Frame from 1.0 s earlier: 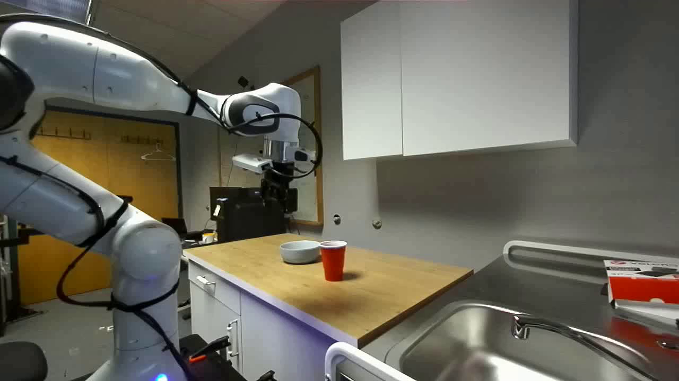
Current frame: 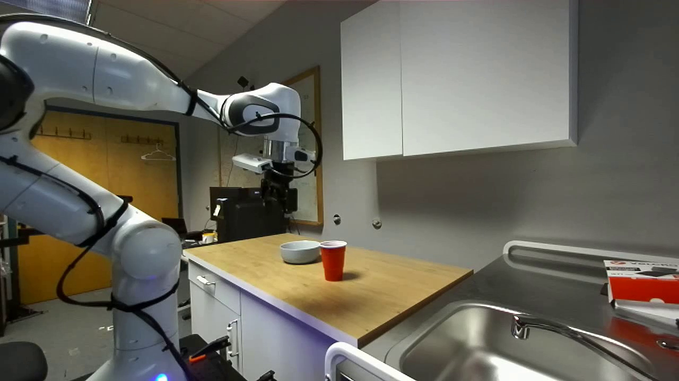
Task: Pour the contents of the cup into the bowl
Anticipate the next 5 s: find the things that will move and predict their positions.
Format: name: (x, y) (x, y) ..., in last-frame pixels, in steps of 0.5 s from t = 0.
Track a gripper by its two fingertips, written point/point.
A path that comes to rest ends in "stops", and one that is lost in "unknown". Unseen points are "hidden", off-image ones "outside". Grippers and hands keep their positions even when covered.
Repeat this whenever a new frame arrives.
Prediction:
red plastic cup: (333, 260) (333, 260) (333, 260) (333, 260) (333, 260) (333, 260) (333, 260) (334, 261) (330, 257) (320, 250) (309, 243)
gripper: (286, 225)/(269, 216) (287, 226)/(270, 217) (301, 231)/(286, 223) (317, 236)/(302, 230) (332, 236)/(320, 230) (339, 247)/(328, 240) (341, 255)/(334, 250) (340, 251)/(339, 251) (340, 248)/(339, 248) (321, 233)/(320, 233) (311, 227)/(310, 227)

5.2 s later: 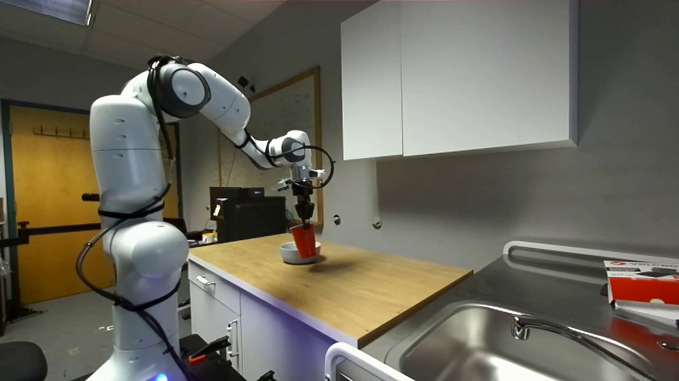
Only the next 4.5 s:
red plastic cup: (304, 240) (303, 245) (307, 237) (305, 230) (303, 231) (306, 223) (308, 214) (309, 207) (308, 202) (308, 200)
gripper: (308, 228)/(307, 228) (303, 233)/(303, 234) (307, 223)/(307, 224) (303, 217)/(302, 217) (296, 219)/(296, 220) (297, 214)/(297, 215) (298, 205)/(298, 206) (298, 201)/(298, 201) (297, 197)/(297, 197) (296, 193)/(297, 194)

